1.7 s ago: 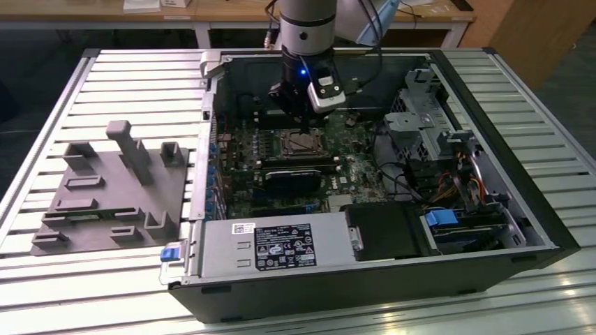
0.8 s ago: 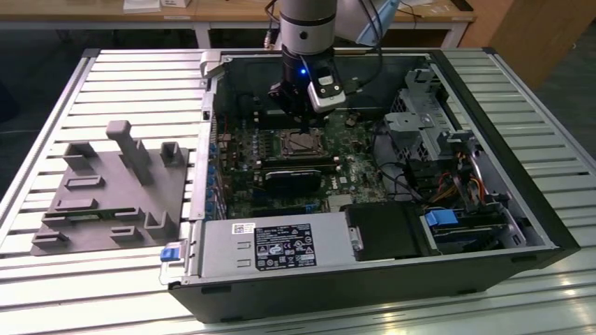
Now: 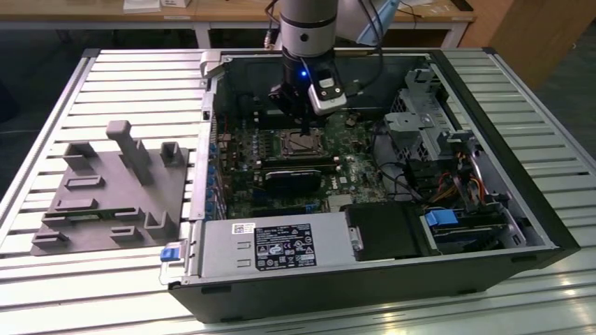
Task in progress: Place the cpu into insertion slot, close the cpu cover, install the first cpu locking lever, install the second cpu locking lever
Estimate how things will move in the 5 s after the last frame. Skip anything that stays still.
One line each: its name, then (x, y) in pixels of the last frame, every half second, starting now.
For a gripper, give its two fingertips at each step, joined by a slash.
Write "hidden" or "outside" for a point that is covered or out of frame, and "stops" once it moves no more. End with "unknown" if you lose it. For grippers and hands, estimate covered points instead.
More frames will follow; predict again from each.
gripper: (308, 132)/(307, 132) (308, 134)/(308, 134) (309, 138)/(308, 137) (309, 141)/(309, 141) (309, 142)/(309, 142) (309, 144)/(309, 144) (308, 146)/(308, 146) (306, 148)/(306, 148) (302, 151)/(302, 151) stops

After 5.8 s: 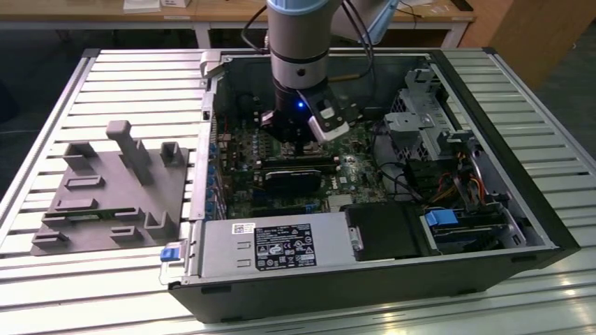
gripper: (300, 153)/(300, 153) (299, 151)/(299, 151) (298, 150)/(297, 150) (298, 152)/(297, 152) (294, 151)/(294, 151) (292, 151)/(291, 151) (291, 153)/(291, 153) (290, 153)/(289, 153) (288, 153)/(287, 153) stops

